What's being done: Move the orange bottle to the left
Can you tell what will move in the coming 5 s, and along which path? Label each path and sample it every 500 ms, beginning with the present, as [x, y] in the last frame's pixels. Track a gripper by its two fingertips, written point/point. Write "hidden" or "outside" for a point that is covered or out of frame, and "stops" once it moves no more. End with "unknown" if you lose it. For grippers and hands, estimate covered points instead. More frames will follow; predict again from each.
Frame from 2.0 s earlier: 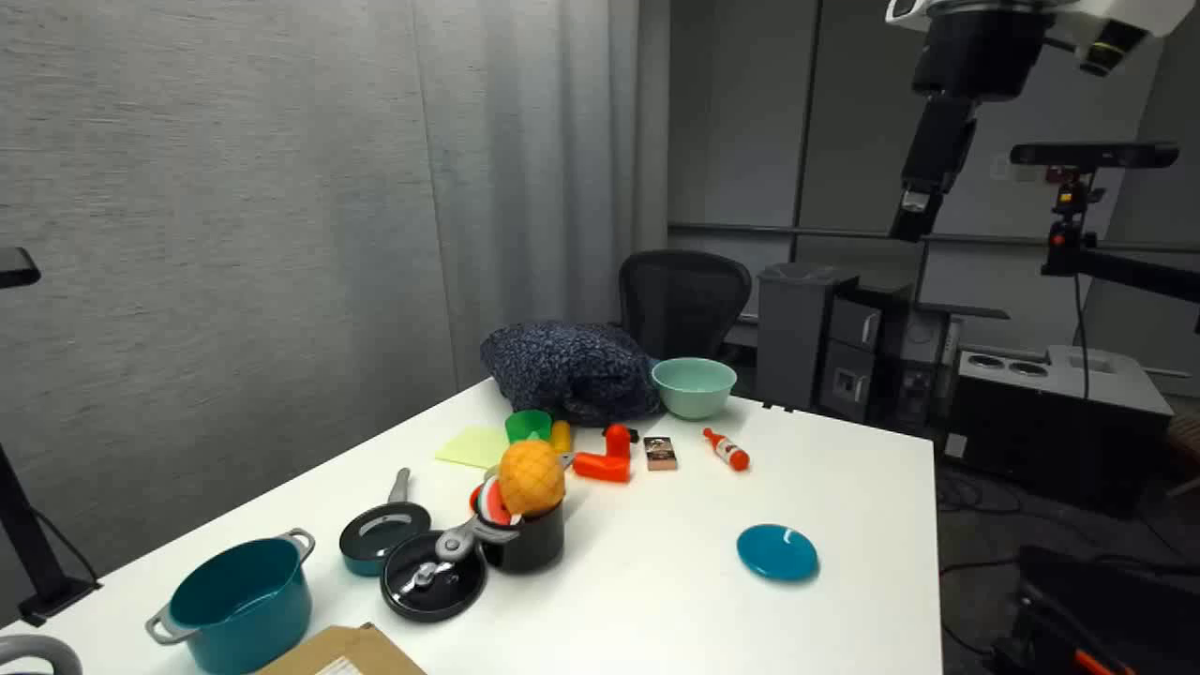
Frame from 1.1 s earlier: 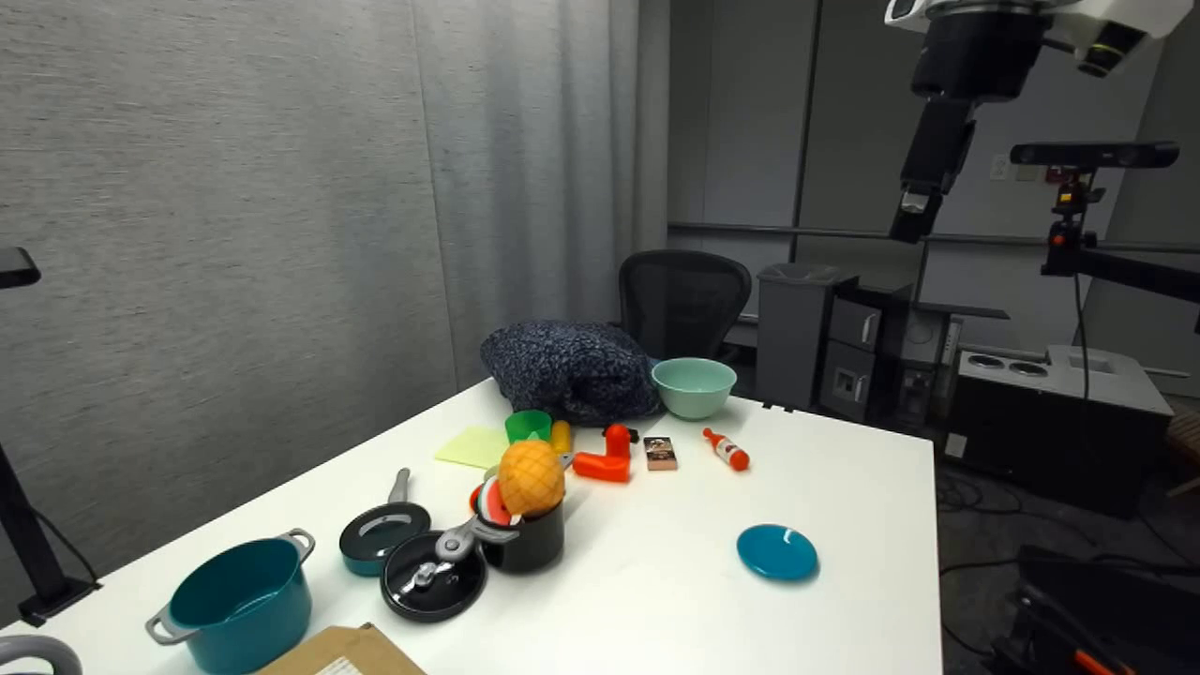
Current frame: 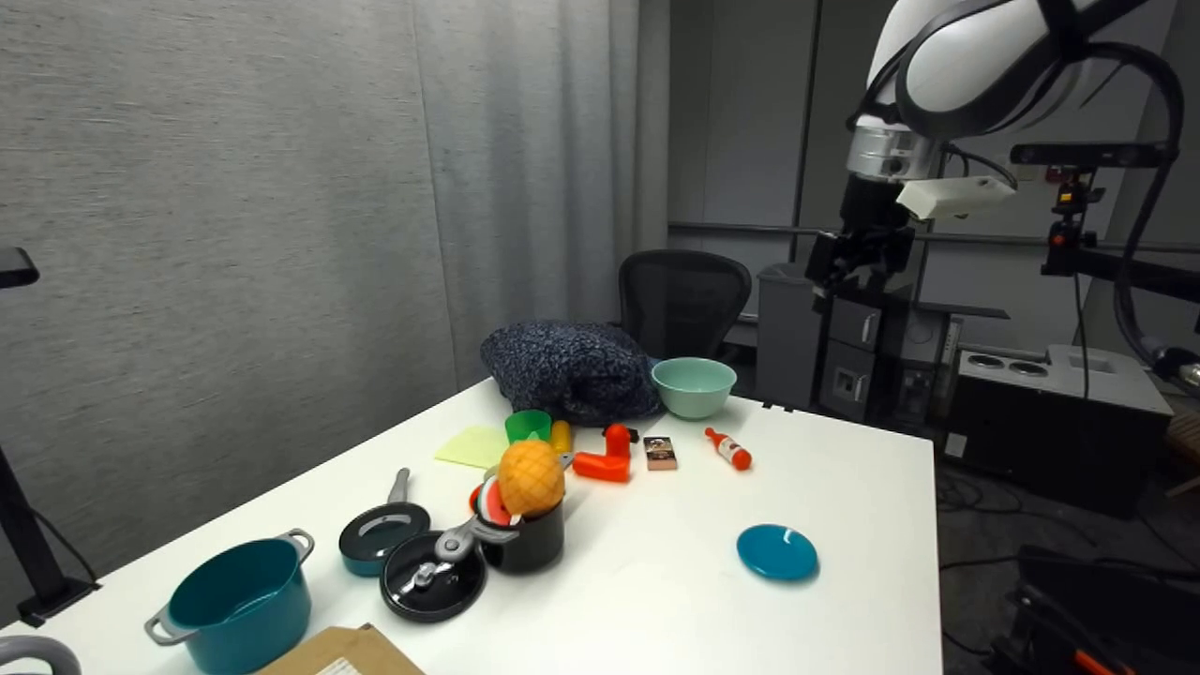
gripper: [870, 303]/[824, 313] [865, 312]/[817, 322] [834, 330]/[787, 342] [816, 365]/[771, 379] [808, 365]/[763, 380] [808, 372]/[764, 387] [789, 436]/[747, 454] [767, 440]/[725, 458] [748, 452]/[707, 468] [730, 455]/[707, 464] [724, 441]/[707, 446]

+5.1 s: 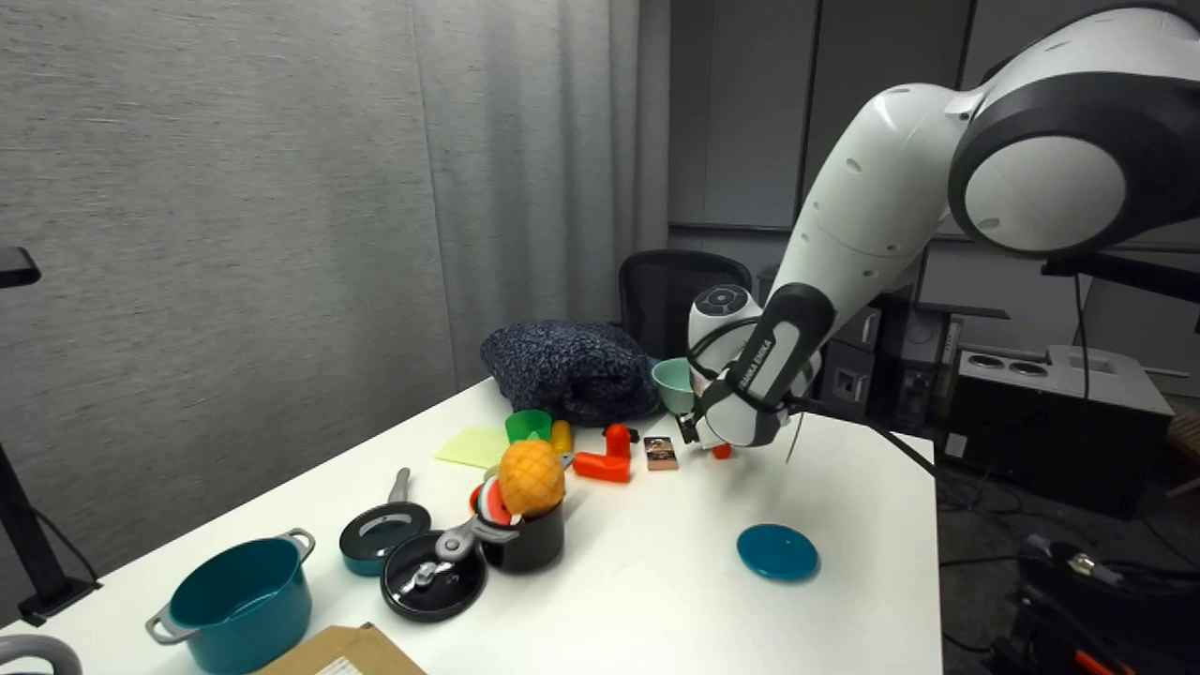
orange bottle with white label: [713, 443] [708, 447] [724, 428] [737, 407] [739, 399] [727, 410] [713, 424] [709, 420] hidden hidden hidden
gripper: [724, 439]/[707, 444] [720, 442]/[703, 449] [727, 444]/[711, 453] [749, 413]/[733, 421] [749, 412]/[733, 420] [738, 416]/[722, 423] [723, 430]/[705, 437] [723, 432]/[705, 439] [707, 388]/[690, 393] [705, 418]/[686, 424] [712, 410]/[693, 415]

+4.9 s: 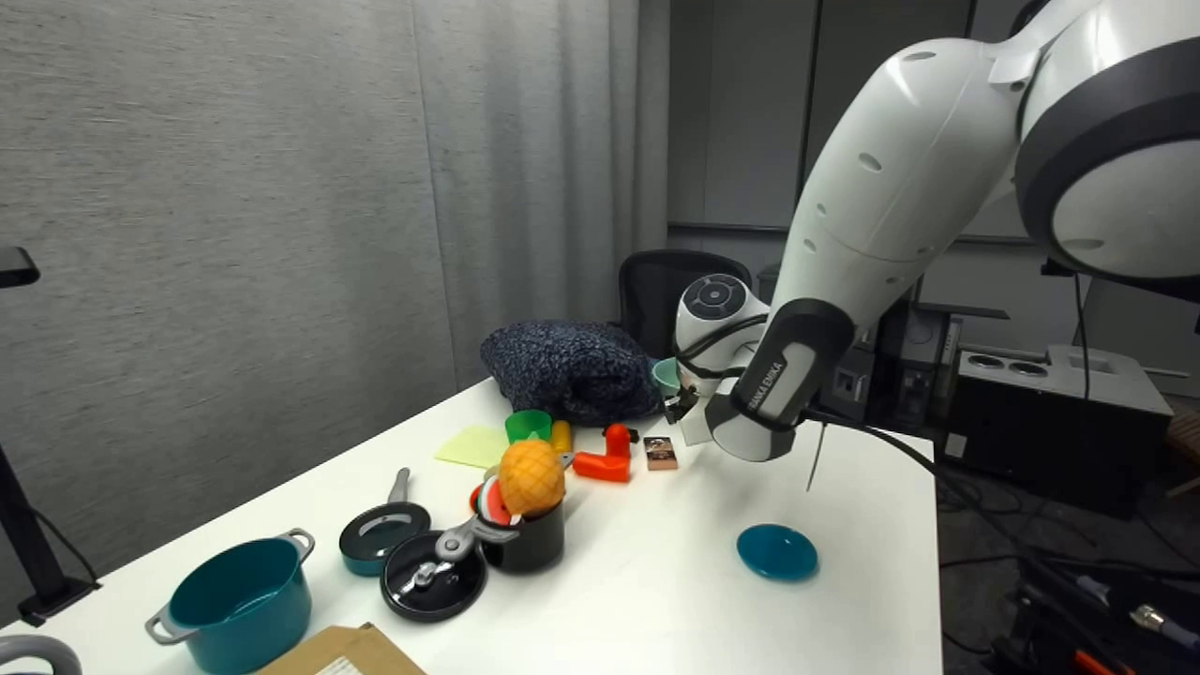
gripper: [711, 417]/[693, 422] [715, 384]/[696, 388] [721, 386]/[702, 390] [721, 400]/[702, 405] [718, 400]/[700, 406] [720, 402]/[701, 408] [721, 404]/[702, 410] [711, 430]/[693, 437] [696, 430]/[678, 436] [706, 456]/[691, 465] [707, 469]/[697, 484]

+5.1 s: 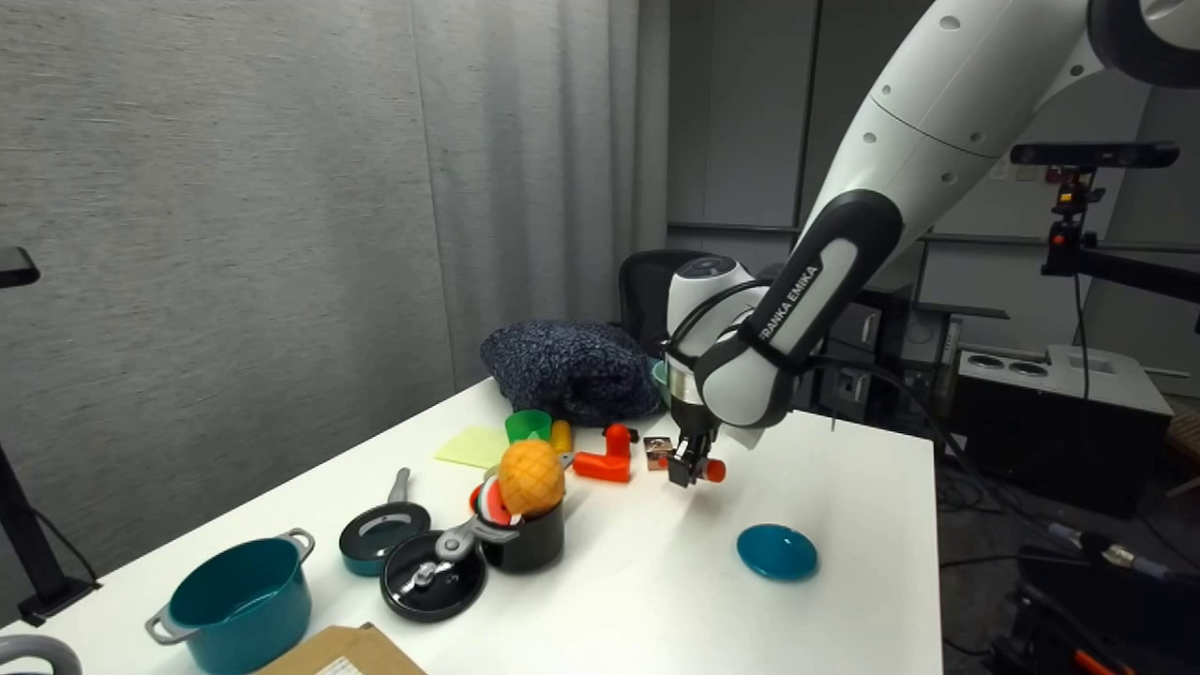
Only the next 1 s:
orange bottle with white label: [698, 467] [678, 478] [668, 489]
gripper: [700, 470]/[691, 484] [666, 481]/[659, 495] [667, 495]/[665, 511]

